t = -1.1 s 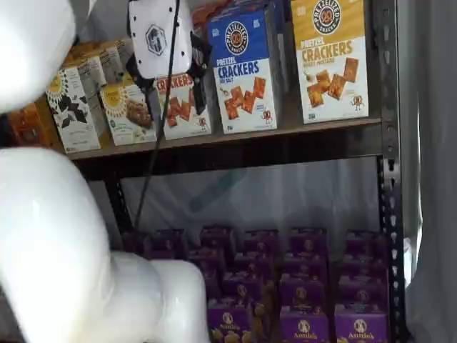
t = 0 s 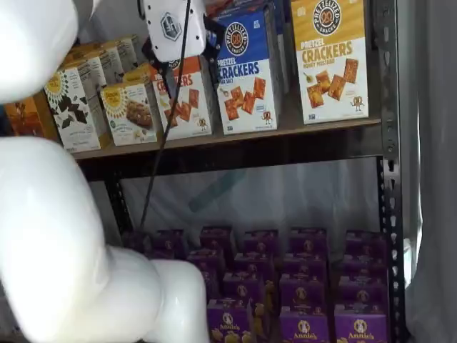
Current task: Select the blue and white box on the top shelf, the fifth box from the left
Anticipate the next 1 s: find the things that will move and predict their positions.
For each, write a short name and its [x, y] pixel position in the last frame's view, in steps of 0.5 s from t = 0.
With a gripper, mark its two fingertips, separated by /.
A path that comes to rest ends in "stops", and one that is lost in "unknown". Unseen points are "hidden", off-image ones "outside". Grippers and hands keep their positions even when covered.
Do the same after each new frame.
white gripper with black fingers: [172, 99]/[216, 90] [186, 78]/[228, 68] [193, 70]/[236, 59]

